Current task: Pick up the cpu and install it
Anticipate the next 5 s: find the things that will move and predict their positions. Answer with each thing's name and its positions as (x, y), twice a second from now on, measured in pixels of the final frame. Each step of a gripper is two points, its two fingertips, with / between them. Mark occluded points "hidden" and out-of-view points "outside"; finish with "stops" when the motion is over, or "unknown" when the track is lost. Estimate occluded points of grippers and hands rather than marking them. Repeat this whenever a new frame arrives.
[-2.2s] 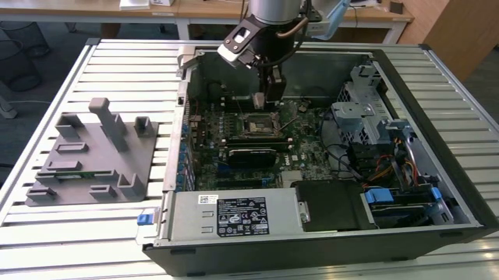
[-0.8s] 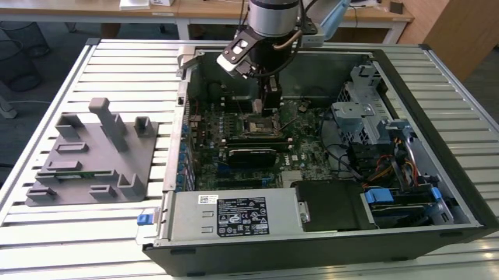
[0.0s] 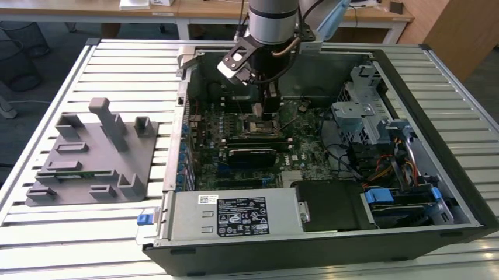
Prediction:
silver square CPU: (262, 110) (262, 112) (261, 115) (261, 116) (260, 118) (260, 119) stops
gripper: (265, 124)/(262, 110) (265, 126)/(262, 112) (265, 128)/(262, 114) (264, 130)/(261, 116) (263, 131)/(261, 117) (263, 133)/(261, 119) stops

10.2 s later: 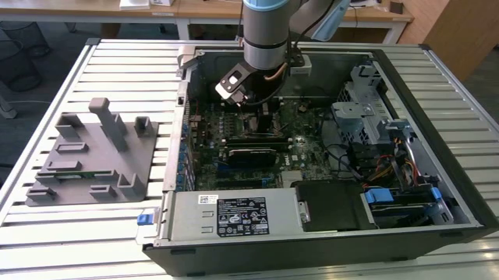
gripper: (261, 137)/(259, 121) (261, 135)/(259, 121) (261, 132)/(260, 122) (260, 127)/(260, 125) (260, 125)/(260, 125) (261, 124)/(261, 124) (261, 123)/(261, 123) (261, 122)/(261, 122) (261, 121)/(261, 120) (261, 119)/(261, 119) (262, 115)/(262, 115)

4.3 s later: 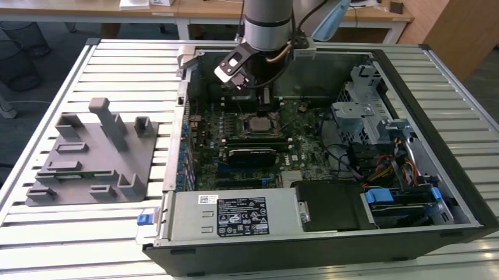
gripper: (261, 120)/(261, 120) (261, 117)/(261, 117) (262, 111)/(262, 111) (263, 104)/(263, 104) (263, 105)/(263, 105) (264, 107)/(264, 107) (270, 107)/(270, 107) (278, 107)/(278, 107) (286, 107)/(286, 107) (290, 108)/(290, 107) (293, 108)/(293, 108)

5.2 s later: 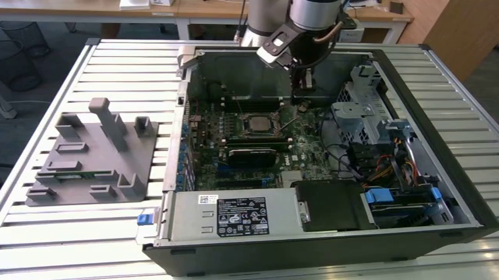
gripper: (294, 108)/(294, 108) (297, 108)/(297, 108) (300, 108)/(300, 108) (301, 109)/(301, 109) (302, 110)/(302, 110) (302, 112)/(302, 112) (300, 114)/(300, 114) (295, 115)/(295, 114) (292, 115)/(292, 115) (289, 116)/(289, 116) (287, 116)/(287, 116)

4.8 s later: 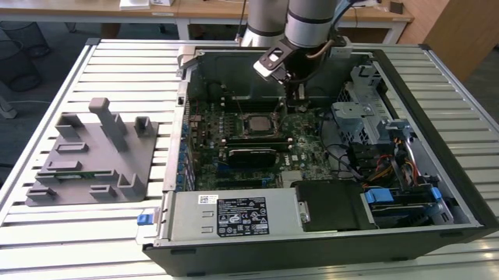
hinged metal CPU socket cover: (281, 111) (281, 111) (280, 110) (279, 110) (278, 110) (276, 110) (268, 114) (263, 118) (260, 122) stops
gripper: (288, 116)/(288, 116) (286, 117)/(286, 116) (284, 117)/(284, 117) (284, 118)/(283, 118) (283, 118)/(283, 118) (281, 119)/(281, 119) (280, 119)/(280, 119) (279, 120)/(279, 120) (276, 121)/(276, 120) (269, 122)/(269, 121) (261, 122)/(261, 122)

